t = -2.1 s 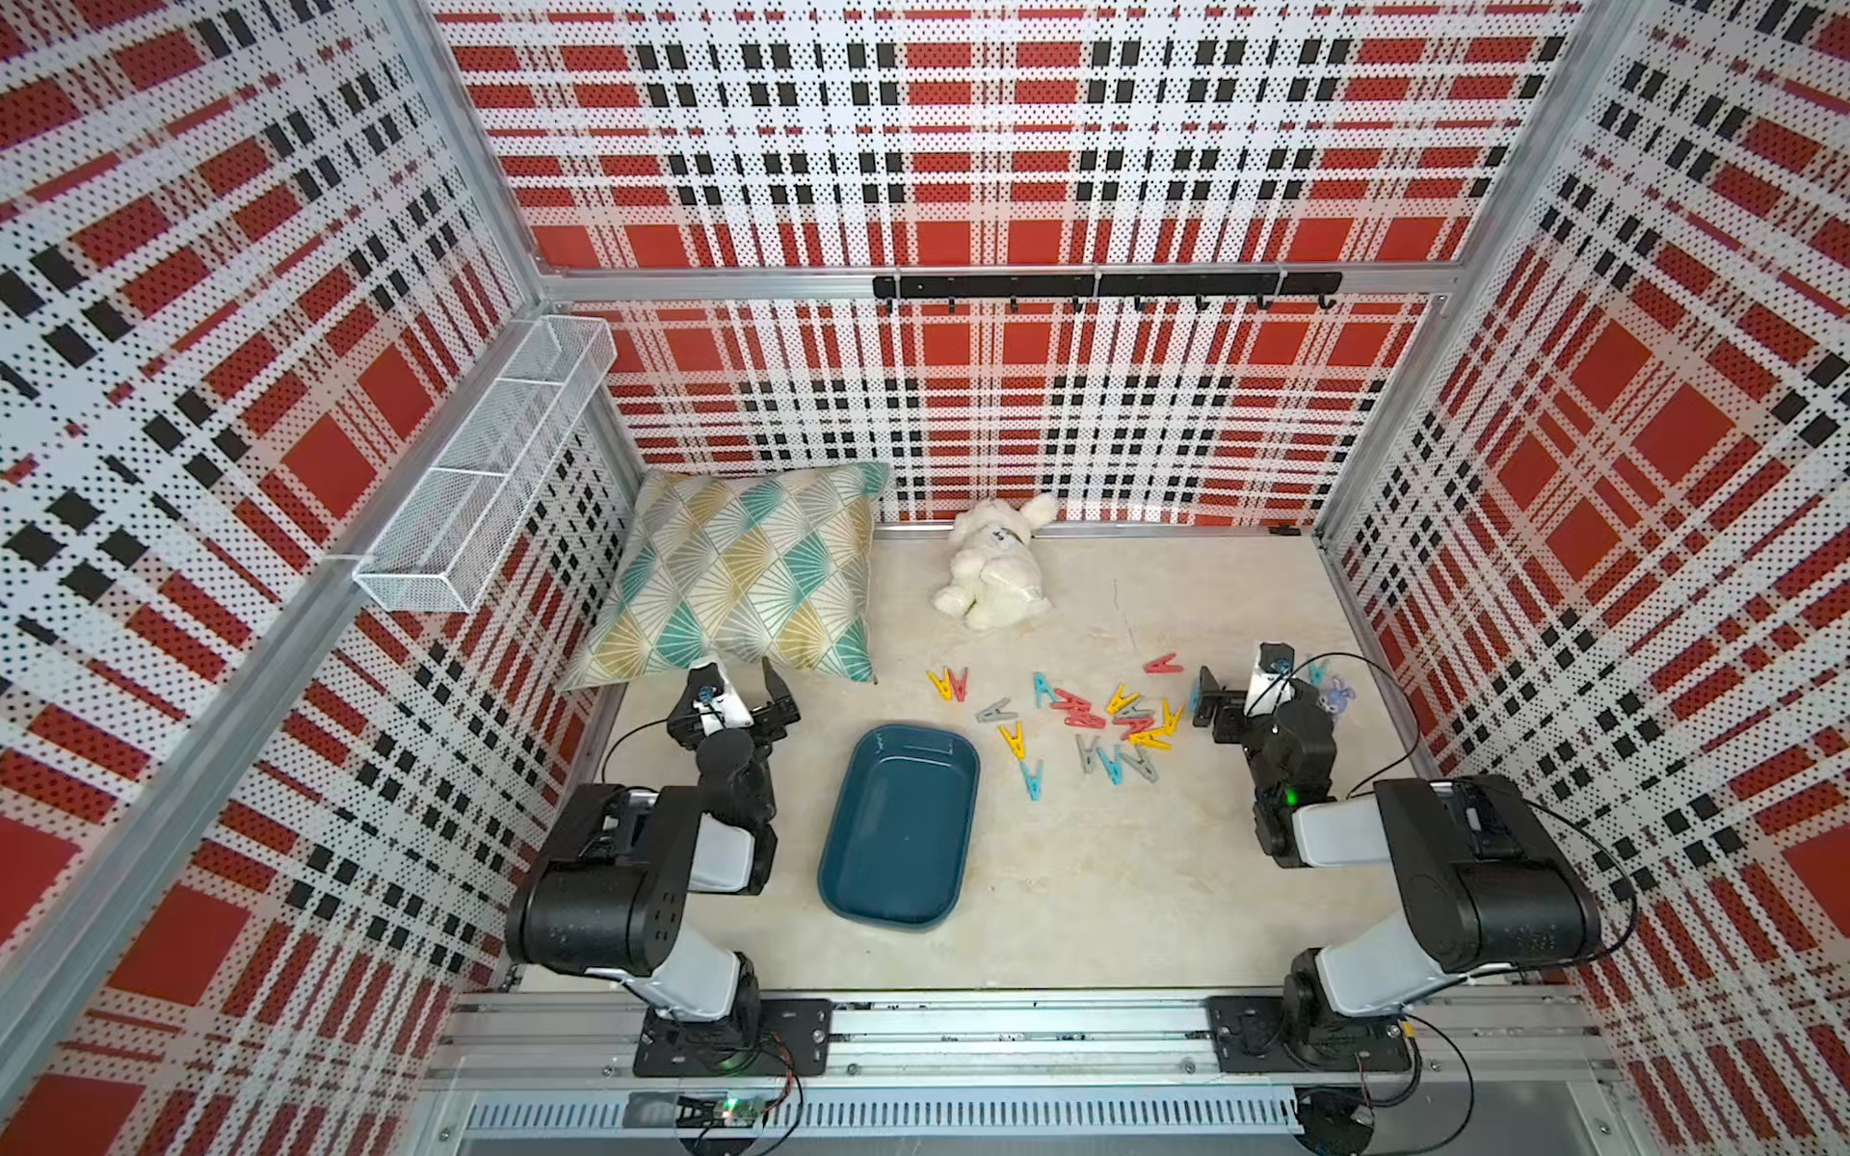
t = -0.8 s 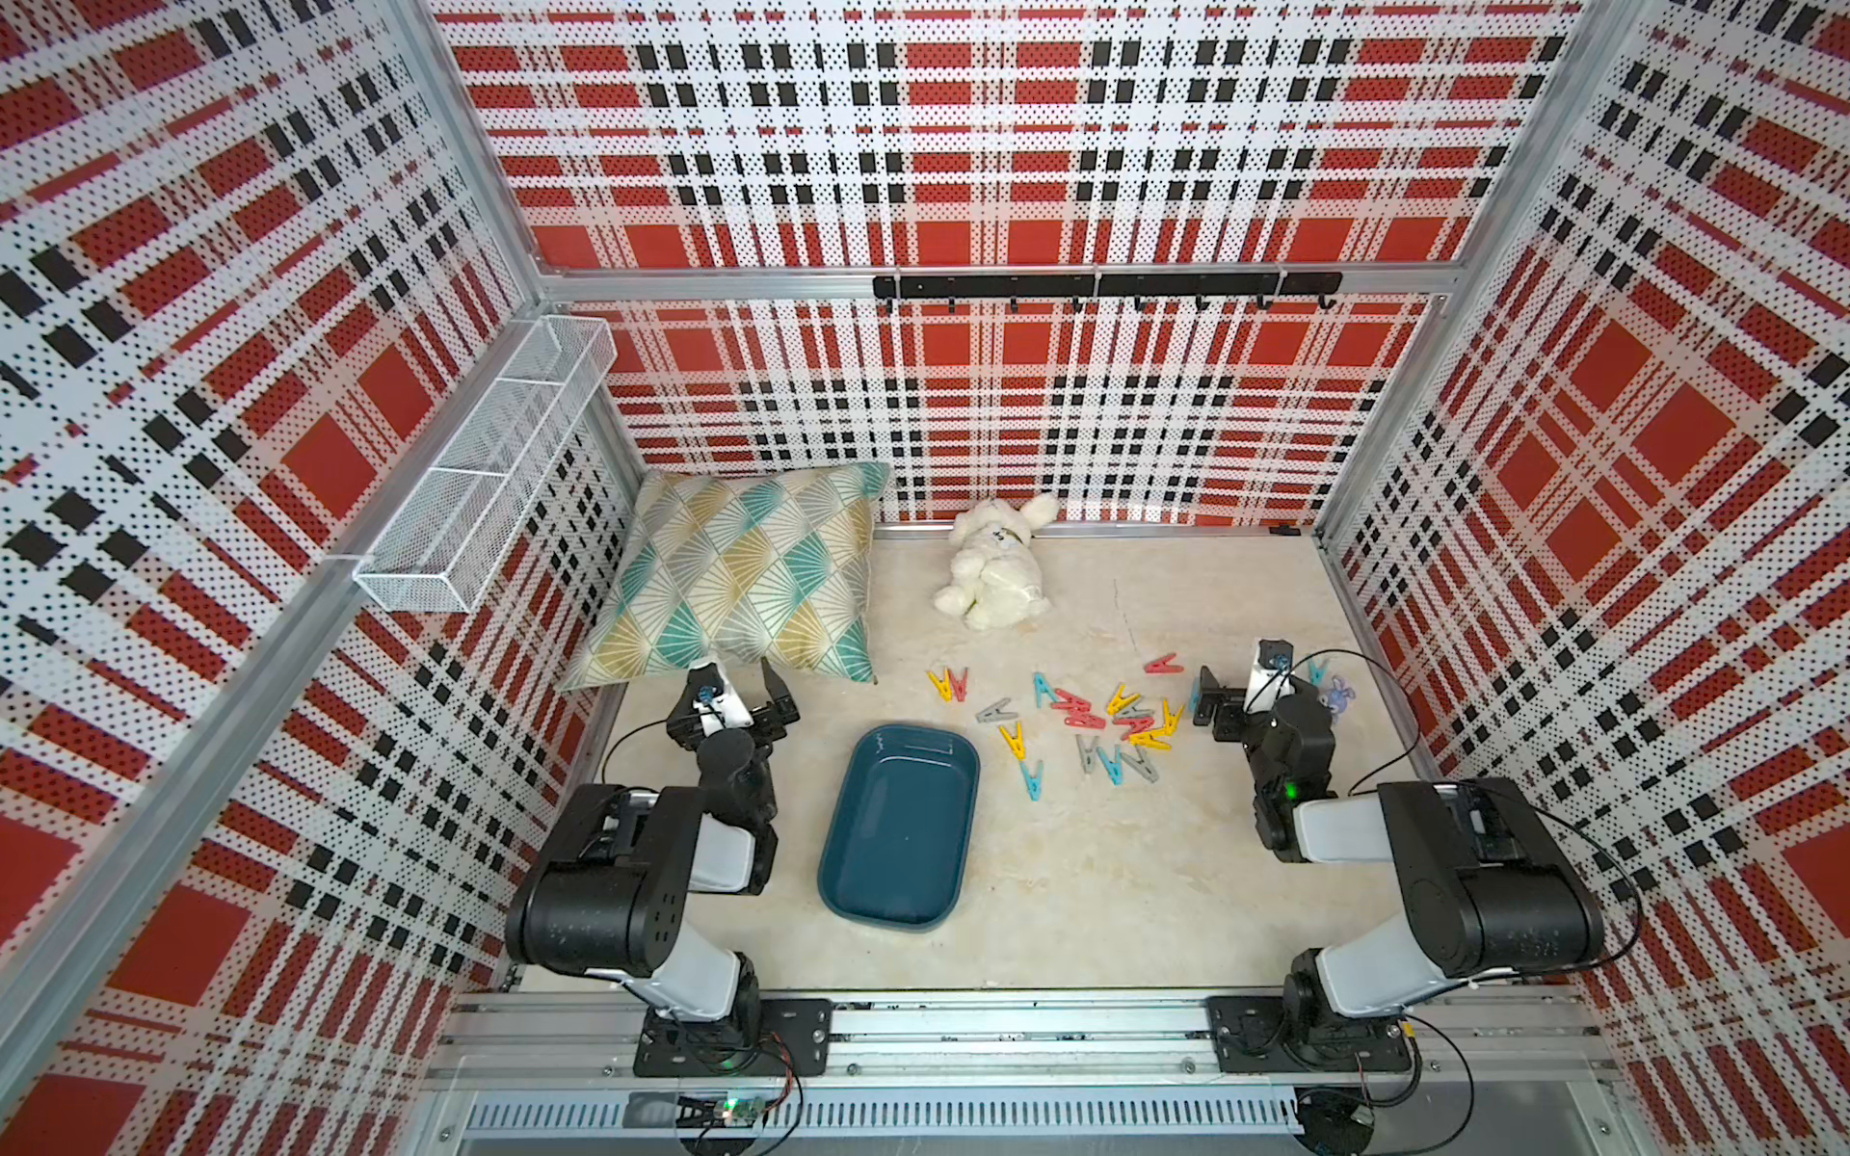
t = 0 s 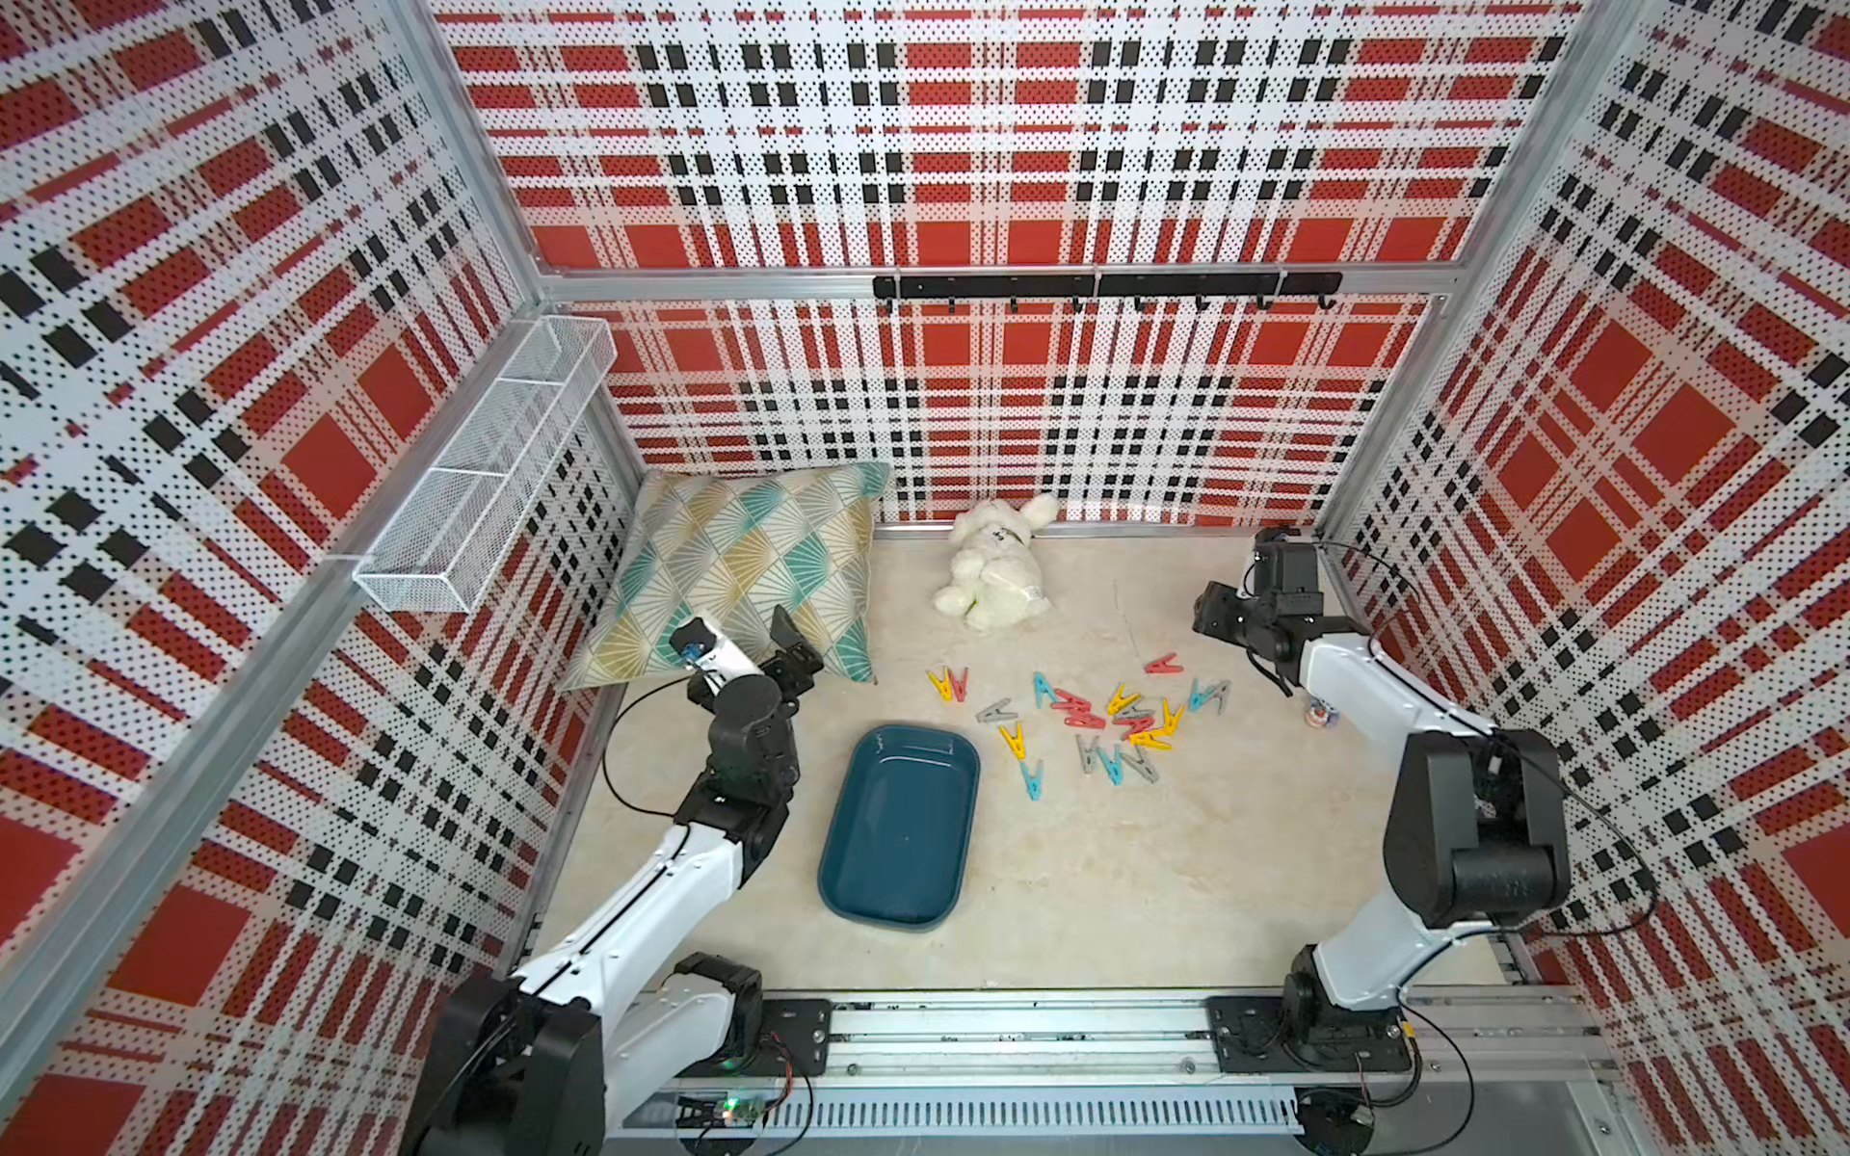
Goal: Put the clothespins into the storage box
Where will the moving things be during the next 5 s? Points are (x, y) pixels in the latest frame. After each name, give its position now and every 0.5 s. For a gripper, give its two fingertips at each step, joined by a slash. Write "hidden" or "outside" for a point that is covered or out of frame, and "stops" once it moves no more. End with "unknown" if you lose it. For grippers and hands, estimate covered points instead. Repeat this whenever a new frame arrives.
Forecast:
robot's left gripper: (722, 647)/(785, 611) (881, 705)/(917, 687) (907, 722)/(939, 706) (880, 736)/(910, 717) (876, 747)/(906, 727) (876, 747)/(906, 727) (874, 743)/(904, 724) (872, 737)/(903, 717) (893, 719)/(925, 704) (883, 727)/(914, 711) (881, 737)/(911, 720)
robot's right gripper: (1200, 604)/(1236, 615) (1143, 631)/(1168, 639) (1045, 641)/(1066, 642) (1009, 701)/(1031, 699) (1011, 705)/(1030, 704) (1009, 721)/(1026, 719) (1014, 726)/(1024, 725) (1012, 704)/(1019, 703) (1001, 677)/(1020, 676) (1006, 732)/(1026, 727) (998, 718)/(1016, 712)

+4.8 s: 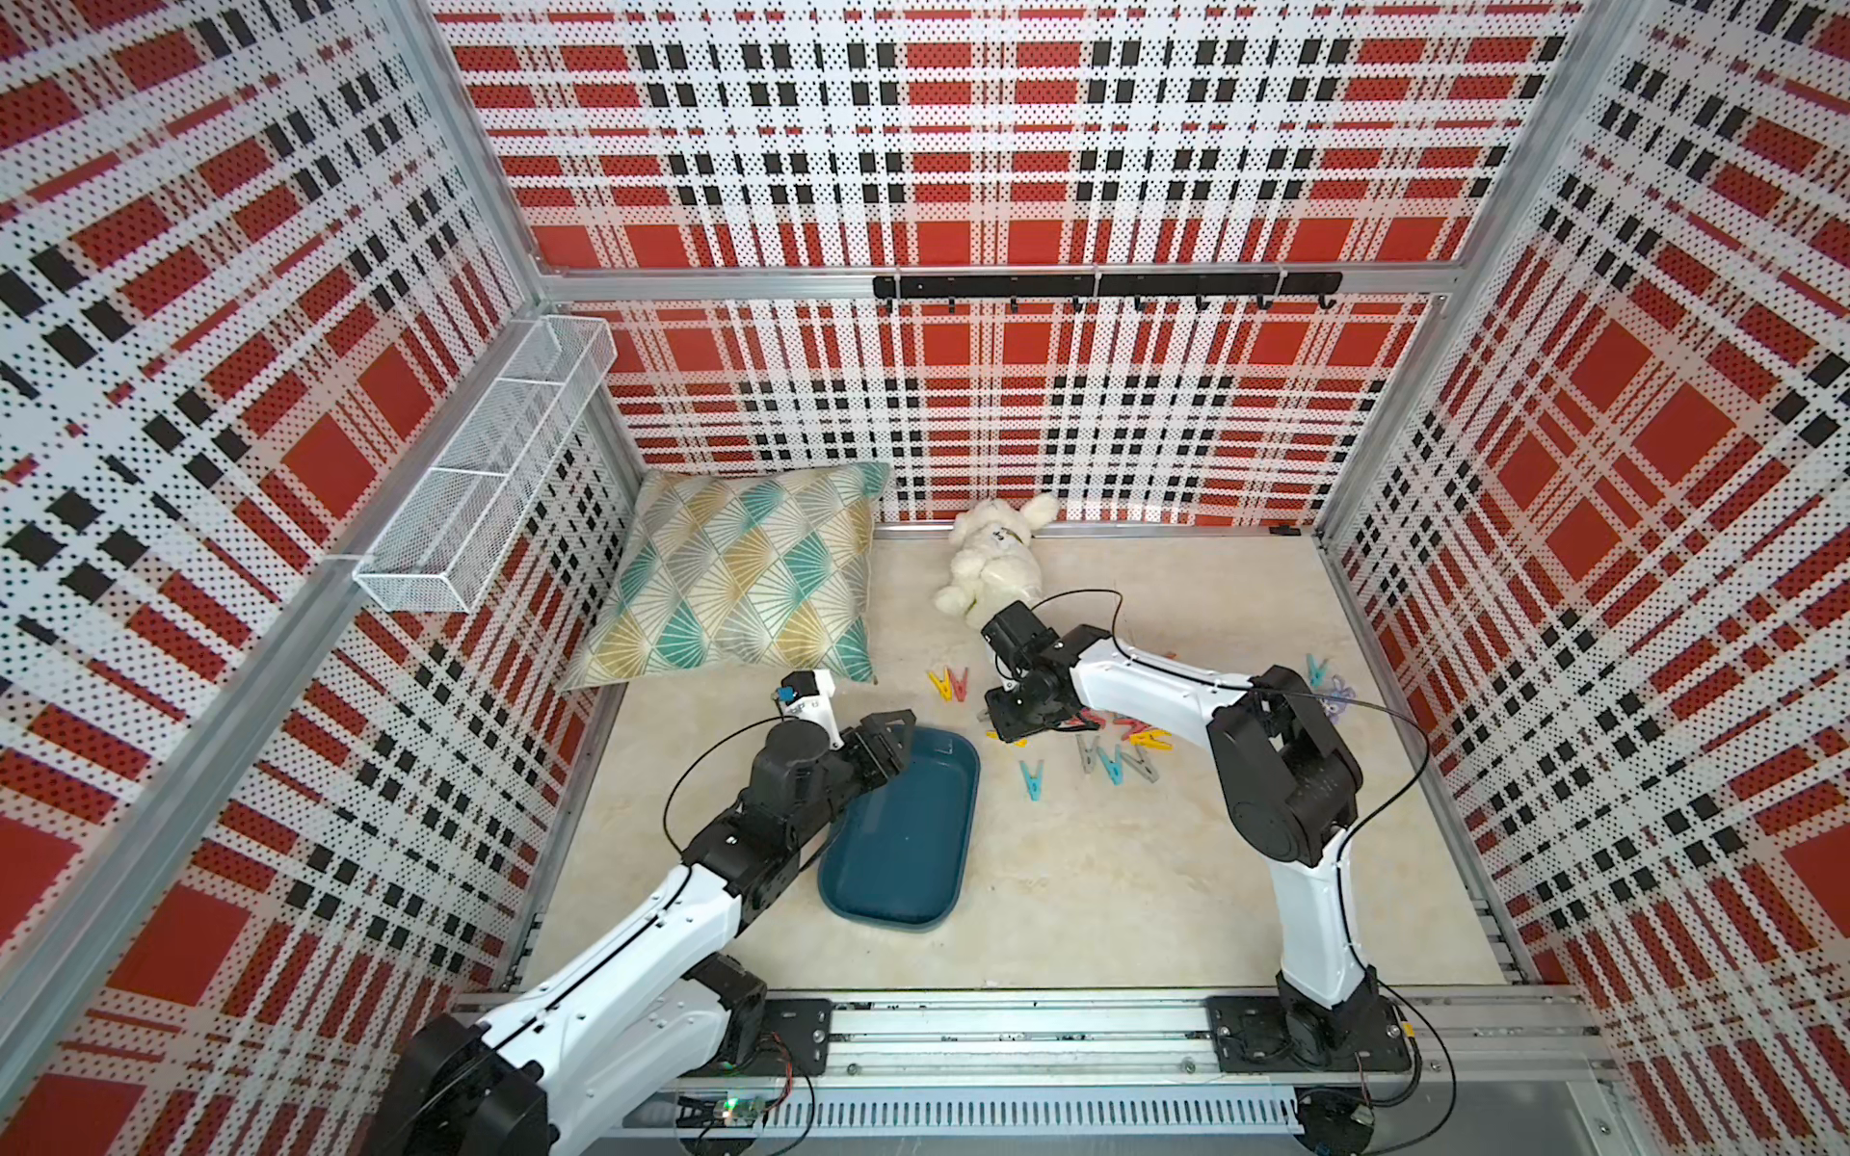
yellow clothespin: (1009, 734) (1009, 734) (1011, 739) (1013, 741) (997, 694) (974, 696) (965, 700) (958, 704) (937, 728) (919, 779) (942, 806)
robot's left gripper: (881, 732)/(912, 716) (880, 737)/(911, 720) (880, 738)/(910, 721) (881, 739)/(912, 722) (936, 725)/(971, 717) (948, 723)/(980, 716) (958, 715)/(980, 709) (968, 717)/(977, 715) (937, 738)/(947, 735) (914, 789)/(924, 787) (894, 796)/(923, 789)
robot's right gripper: (1001, 727)/(1020, 721) (998, 719)/(1013, 714) (1000, 727)/(1012, 722) (1009, 731)/(1013, 730) (992, 673)/(995, 672) (970, 682)/(973, 682) (952, 688)/(955, 688) (947, 677)/(980, 678) (1049, 623)/(1097, 625) (1065, 715)/(1099, 716) (1027, 759)/(1055, 757)

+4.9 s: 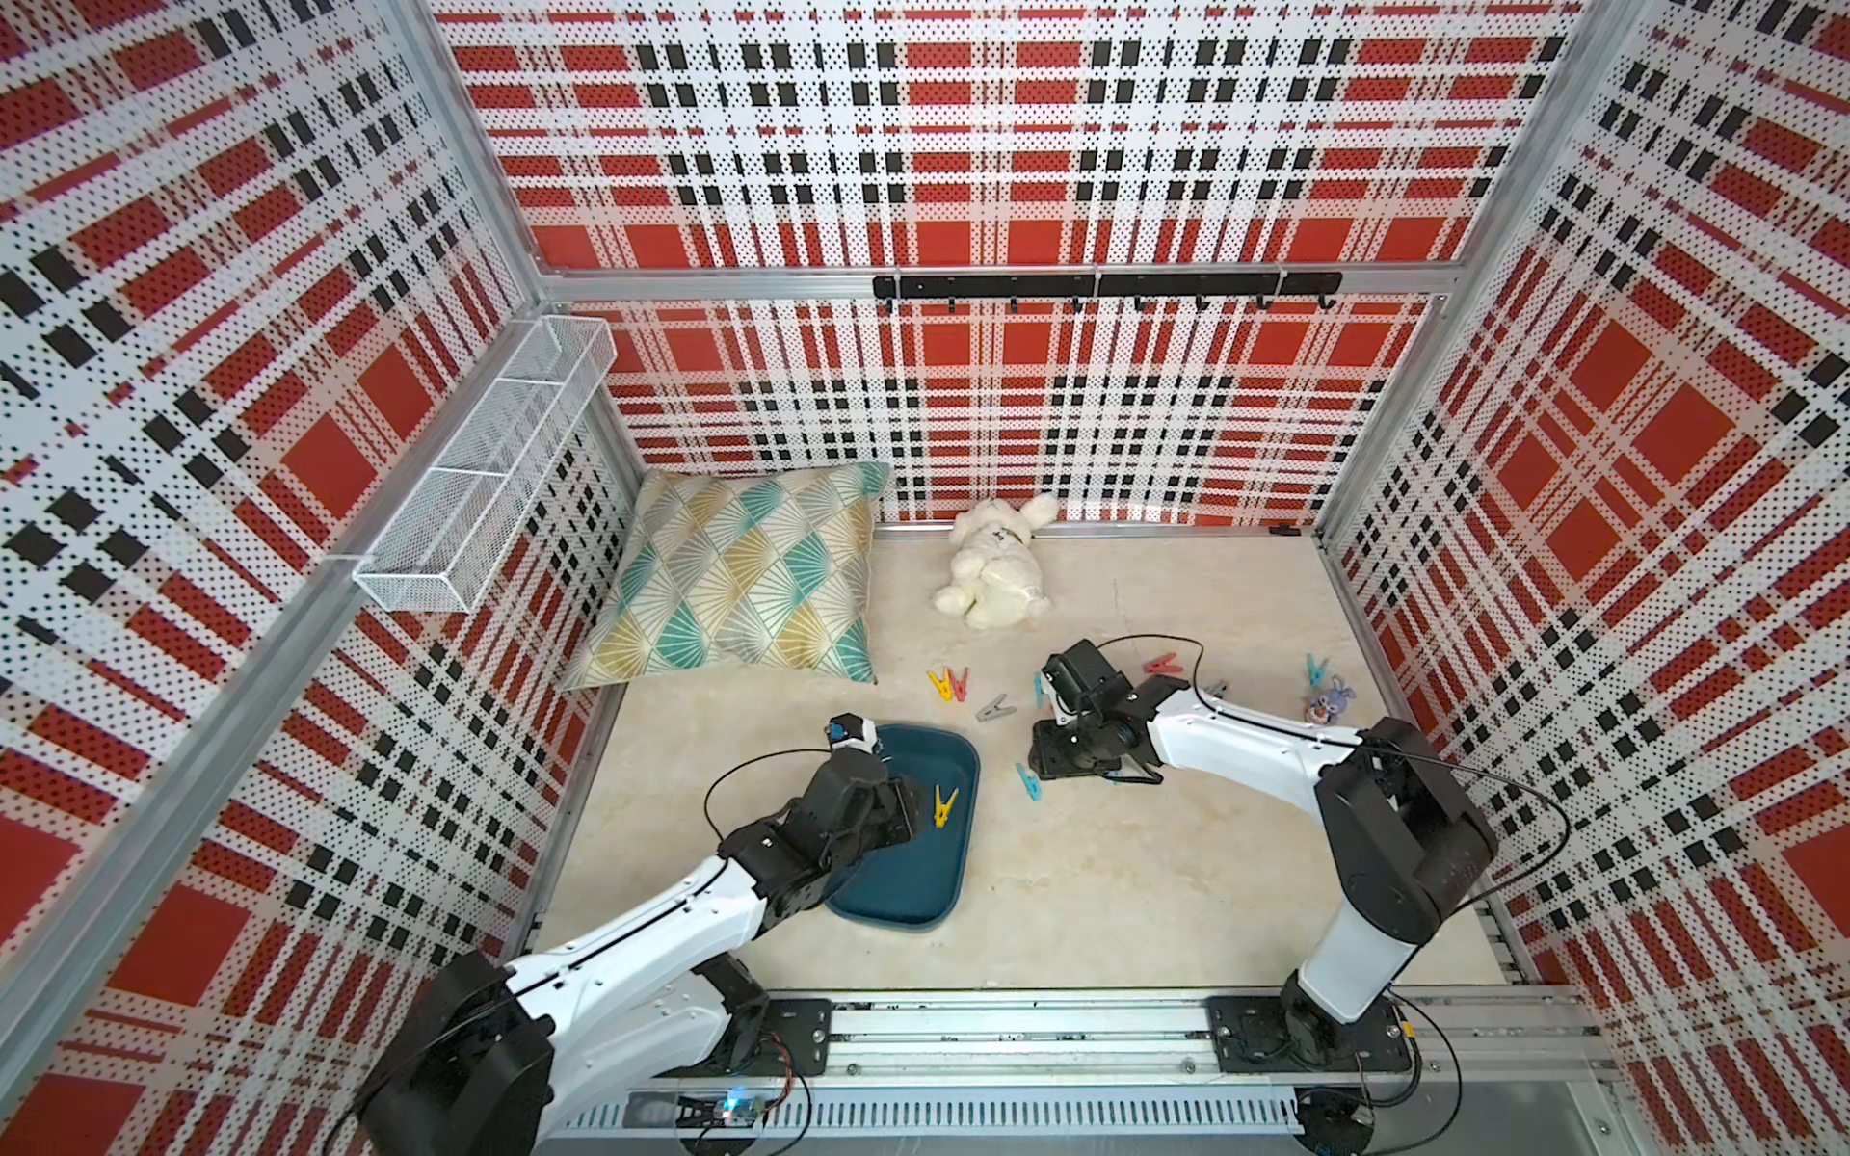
turquoise clothespin: (1032, 780) (1032, 780) (1036, 782) (1033, 769) (1003, 732) (977, 716) (968, 721) (959, 724) (928, 753) (915, 786) (922, 811)
robot's left gripper: (896, 798)/(925, 791) (891, 792)/(920, 785) (892, 791)/(919, 784) (907, 776)/(935, 769) (943, 759)/(971, 754) (959, 735)/(987, 731) (964, 732)/(980, 729) (966, 733)/(976, 731) (928, 767)/(939, 765) (904, 813)/(920, 809) (892, 812)/(921, 806)
robot's right gripper: (1033, 761)/(1060, 759) (1029, 763)/(1053, 761) (1030, 765)/(1044, 764) (1031, 762)/(1034, 762) (997, 695)/(999, 695) (970, 697)/(972, 698) (962, 707)/(964, 708) (958, 699)/(981, 702) (1024, 681)/(1046, 682) (1062, 725)/(1080, 724) (1071, 736)/(1088, 734)

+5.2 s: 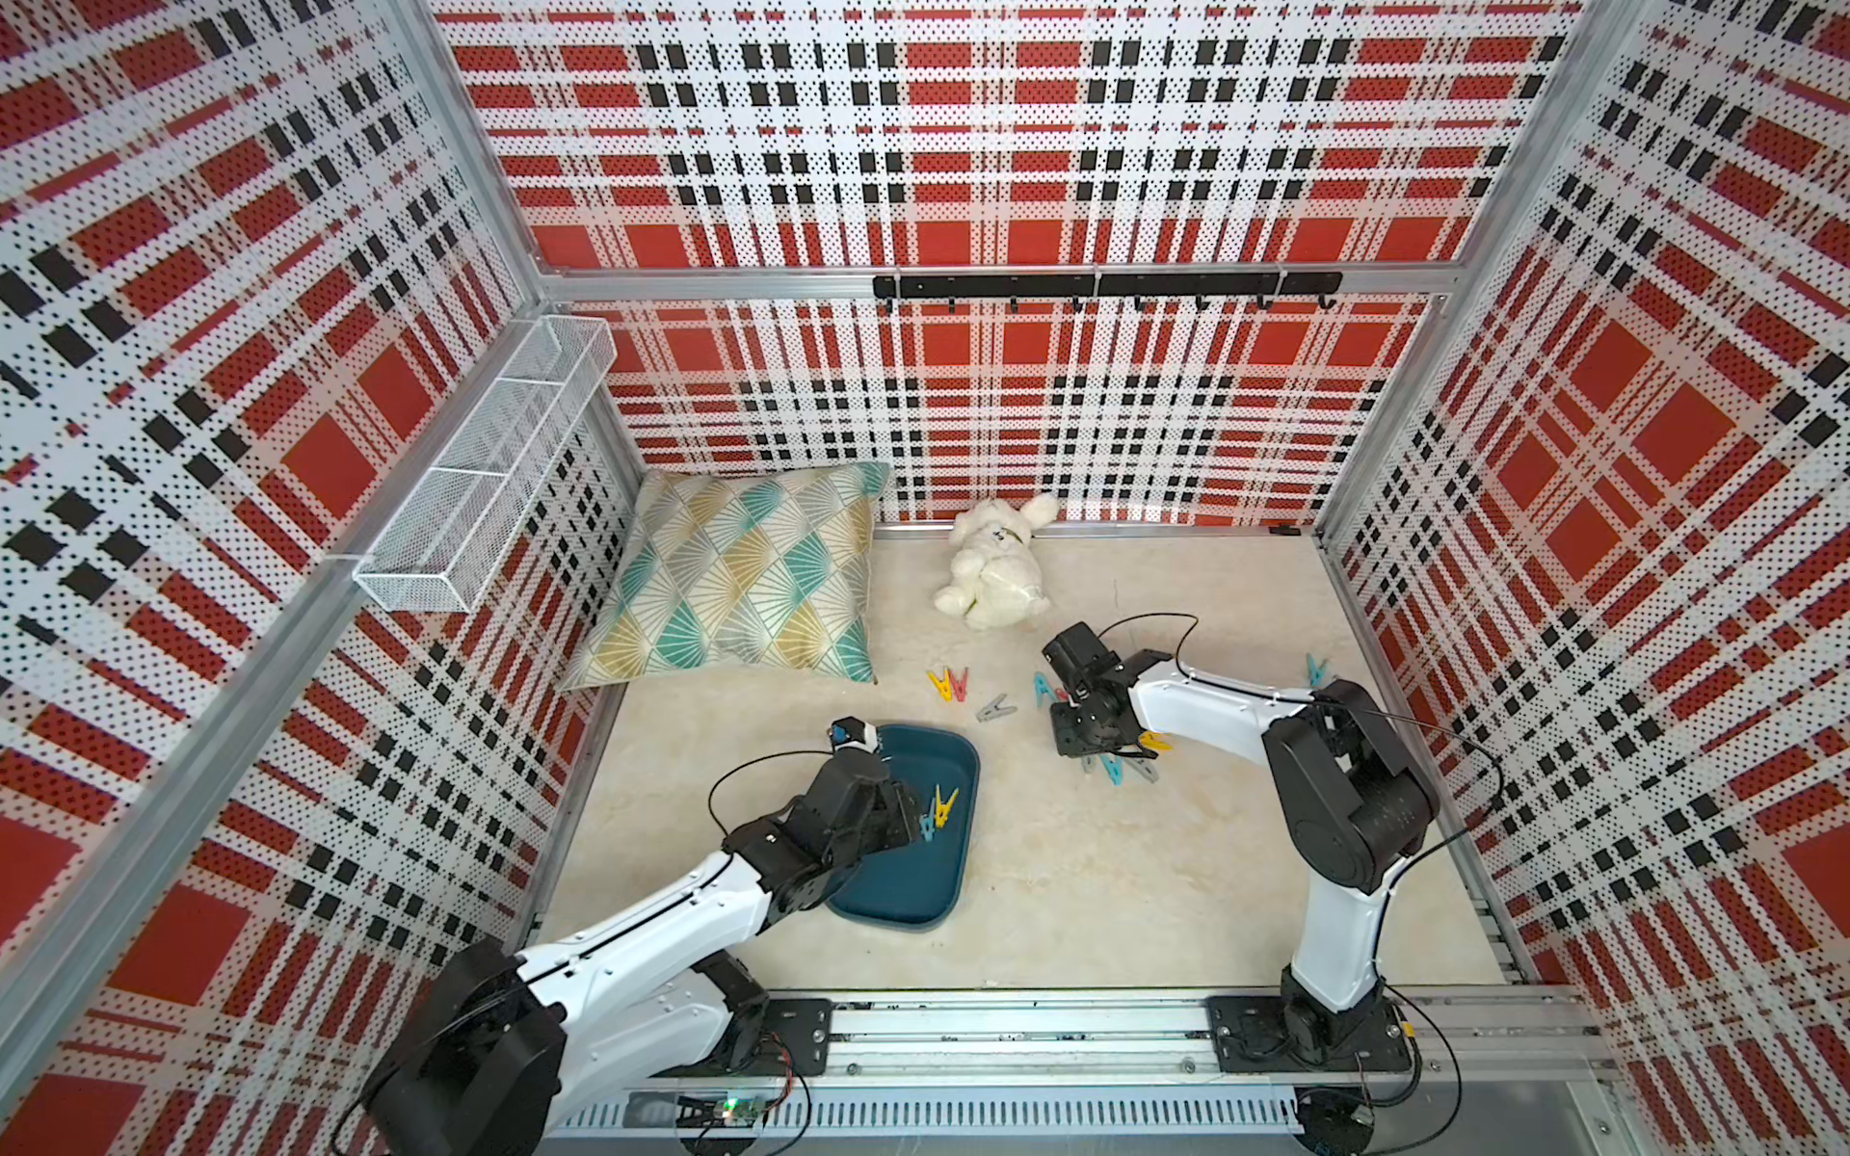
grey clothespin: (1087, 754) (1084, 754) (1052, 740) (1003, 734) (975, 732) (963, 735) (951, 737) (941, 760) (932, 783) (922, 806) hidden
robot's left gripper: (893, 805)/(922, 799) (895, 792)/(923, 785) (921, 766)/(949, 760) (949, 763)/(976, 759) (964, 752)/(988, 747) (963, 751)/(980, 747) (957, 758)/(966, 755) (939, 775)/(949, 772) (907, 819)/(919, 816) (889, 813)/(919, 808) (889, 807)/(919, 802)
robot's right gripper: (1073, 741)/(1087, 738) (1073, 741)/(1077, 740) (1041, 720)/(1045, 720) (992, 715)/(996, 715) (956, 716)/(959, 716) (945, 723)/(948, 723) (941, 715)/(961, 718) (988, 684)/(1016, 682) (1064, 744)/(1091, 739) (1079, 752)/(1104, 745) (1090, 759)/(1109, 754)

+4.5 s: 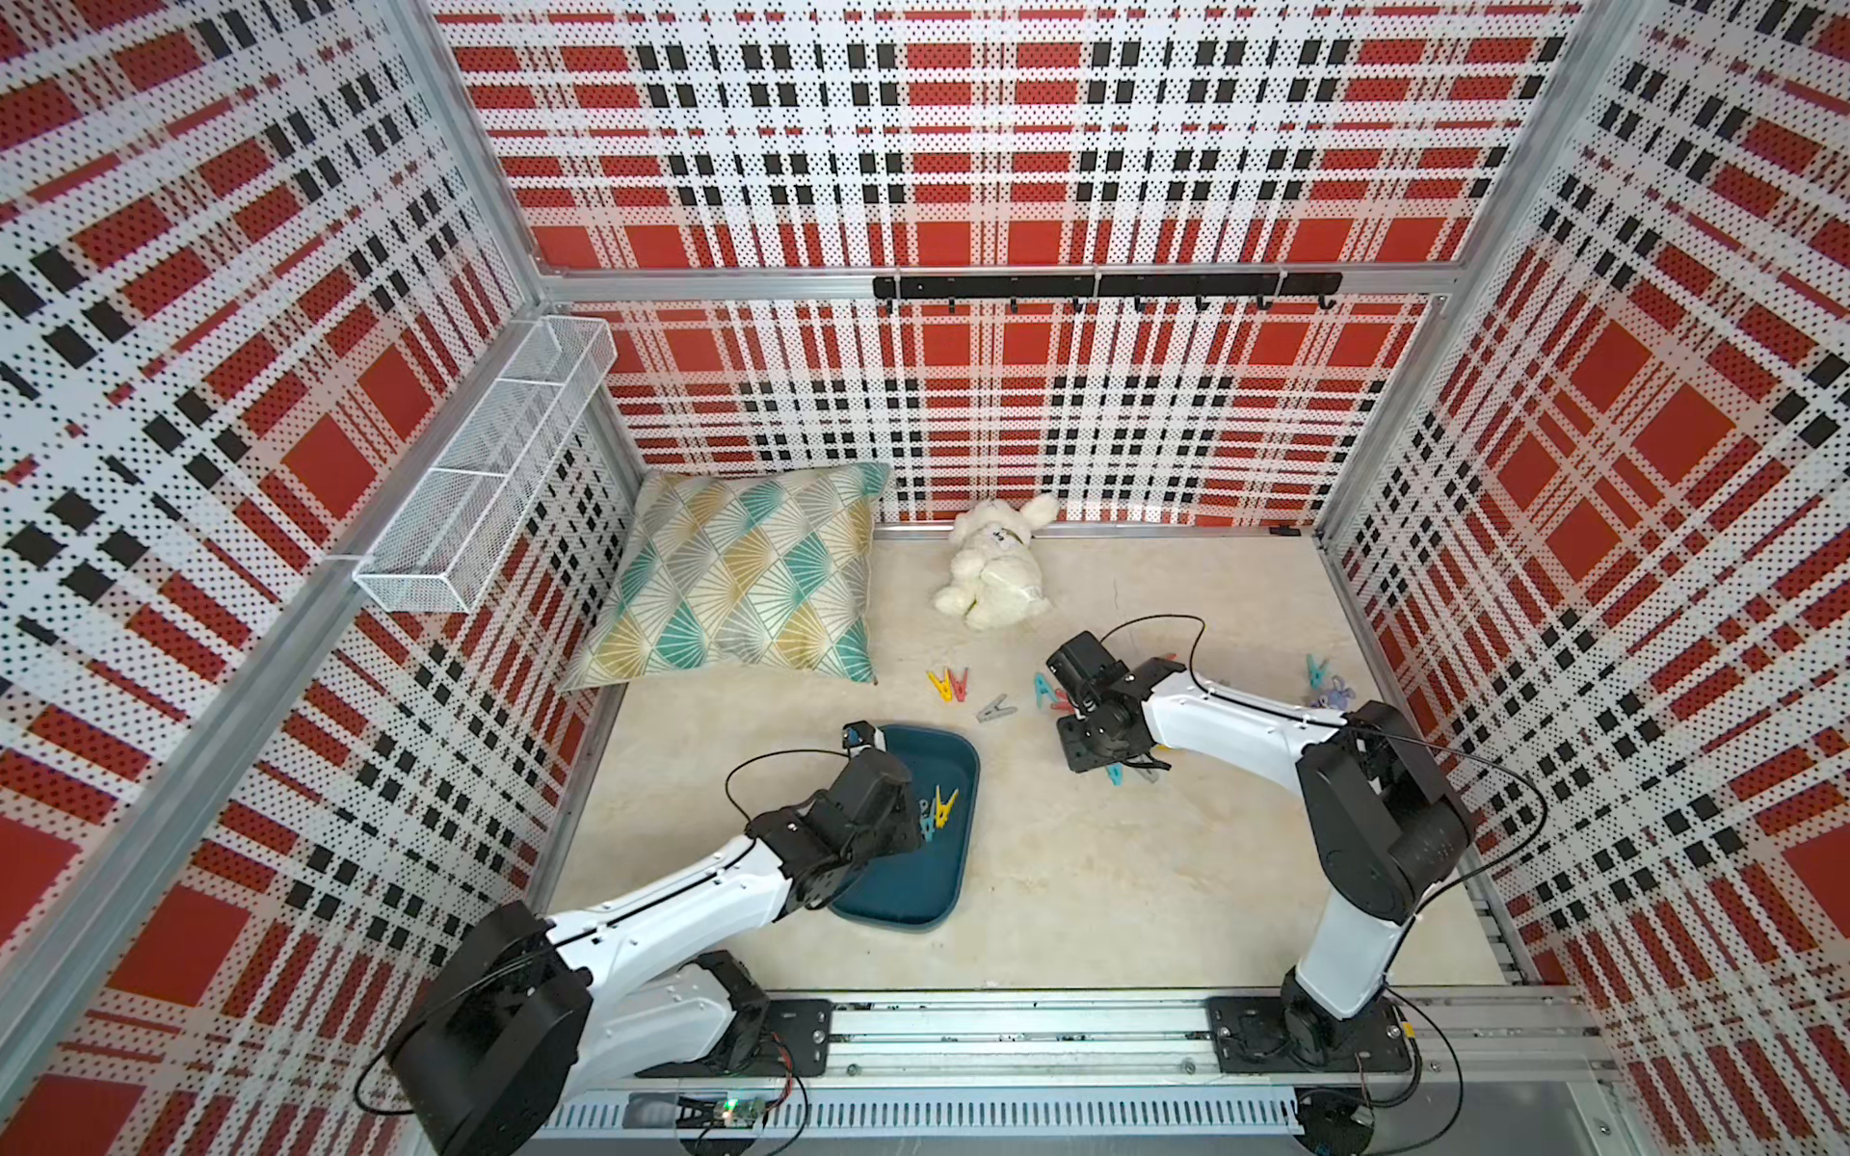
turquoise clothespin: (1110, 766) (1102, 768) (1094, 771) (1054, 751) (1012, 740) (987, 742) (977, 747) (965, 751) (949, 763) (925, 778) (908, 789)
robot's left gripper: (889, 813)/(919, 808) (889, 807)/(919, 802) (896, 788)/(927, 782) (942, 762)/(970, 758) (971, 762)/(997, 760) (975, 763)/(1002, 760) (968, 754)/(985, 749) (968, 757)/(977, 754) (959, 771)/(967, 768) (920, 793)/(930, 789) (898, 807)/(911, 804)
robot's right gripper: (1079, 752)/(1104, 745) (1090, 759)/(1109, 754) (1090, 758)/(1093, 757) (1043, 731)/(1046, 730) (1001, 722)/(1004, 723) (974, 726)/(976, 727) (963, 734)/(965, 734) (958, 730)/(966, 732) (968, 698)/(988, 700) (1047, 692)/(1073, 688) (1102, 746)/(1128, 740)

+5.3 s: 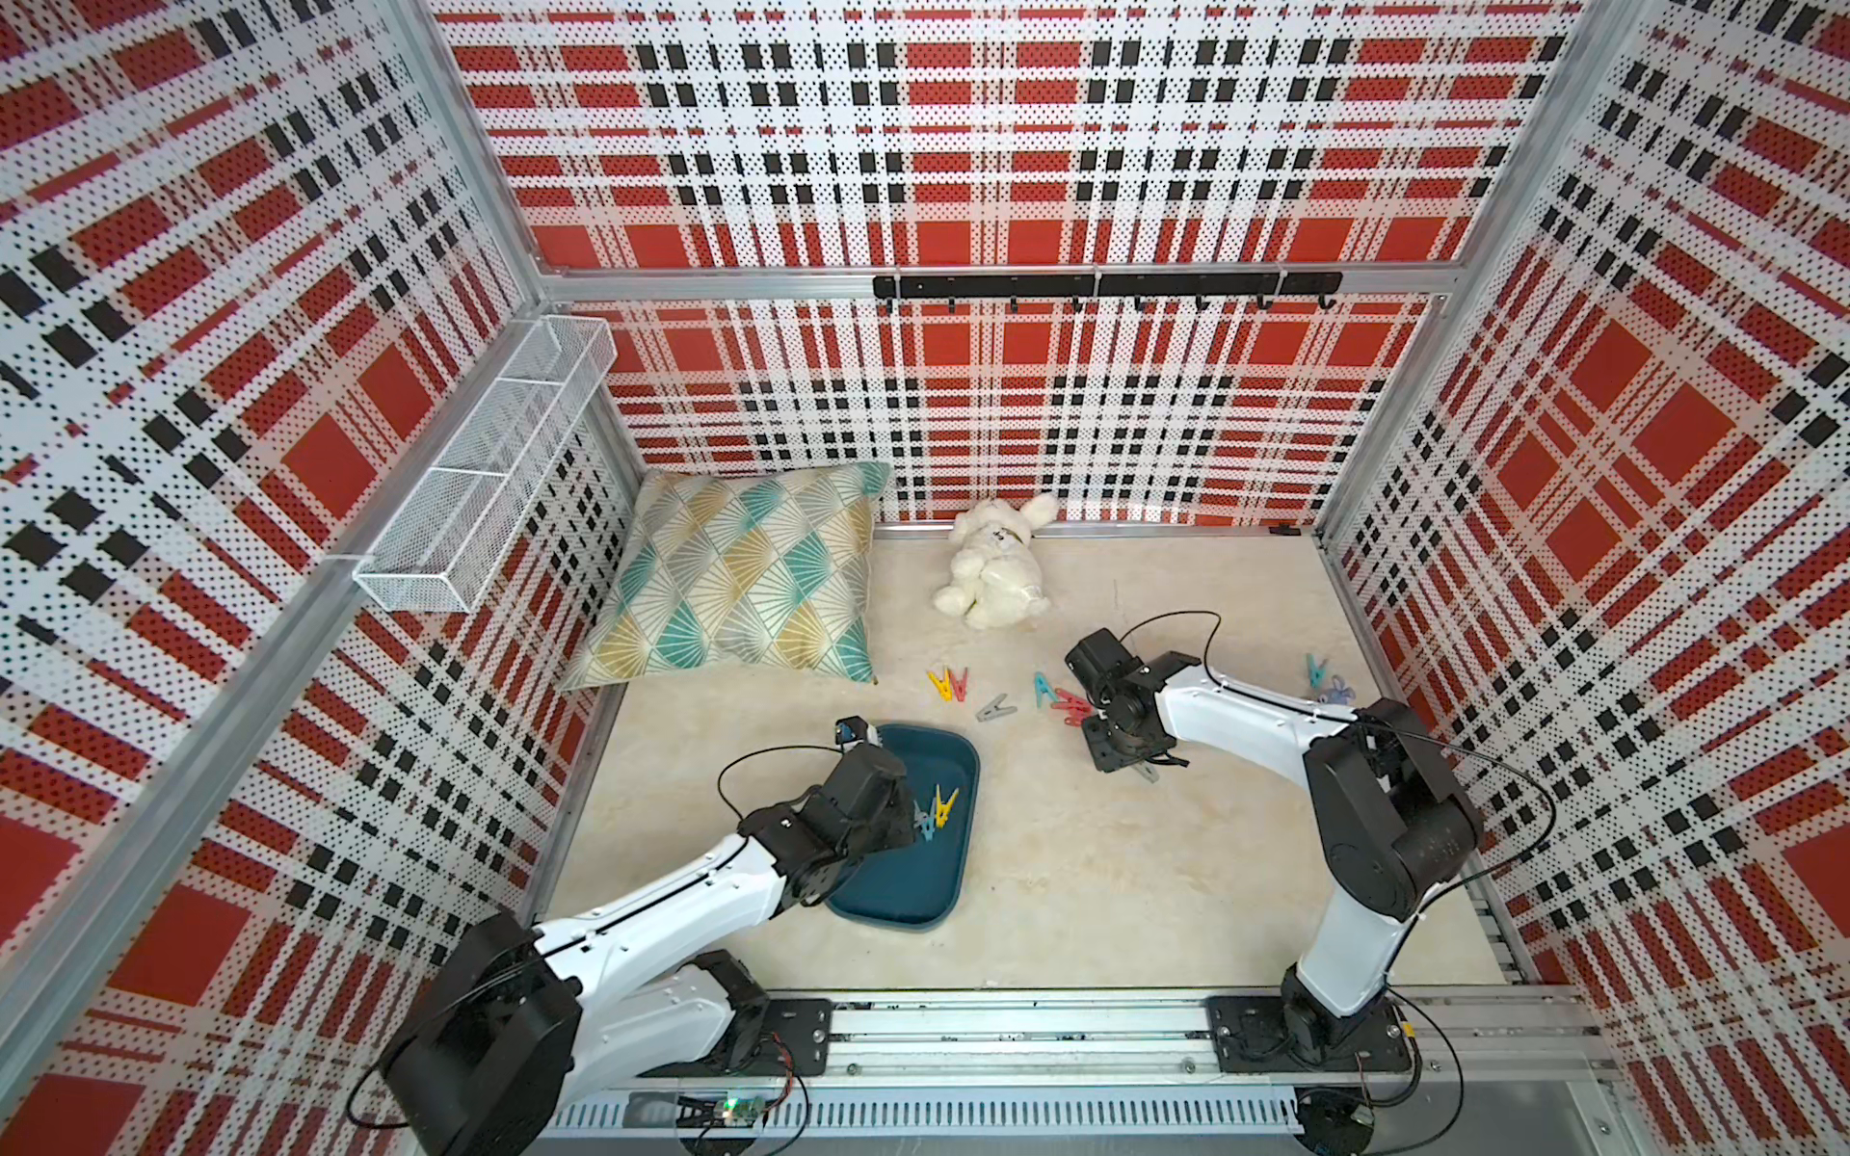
grey clothespin: (1139, 763) (1136, 767) (1132, 772) (1109, 770) (1056, 754) (1003, 737) (974, 737) (964, 740) (963, 740) (951, 746) hidden
robot's left gripper: (882, 809)/(913, 803) (885, 790)/(915, 784) (886, 788)/(915, 782) (908, 769)/(938, 762) (948, 763)/(975, 757) (968, 762)/(994, 757) (970, 750)/(992, 744) (963, 745)/(975, 740) (966, 748)/(973, 745) (939, 768)/(948, 764) (909, 791)/(921, 788)
robot's right gripper: (1111, 753)/(1135, 745) (1118, 758)/(1136, 753) (1124, 759)/(1130, 757) (1102, 756)/(1105, 755) (1045, 722)/(1048, 722) (990, 711)/(993, 711) (964, 720)/(966, 720) (957, 718)/(959, 719) (951, 714)/(966, 716) (986, 685)/(1011, 686) (1033, 671)/(1056, 670)

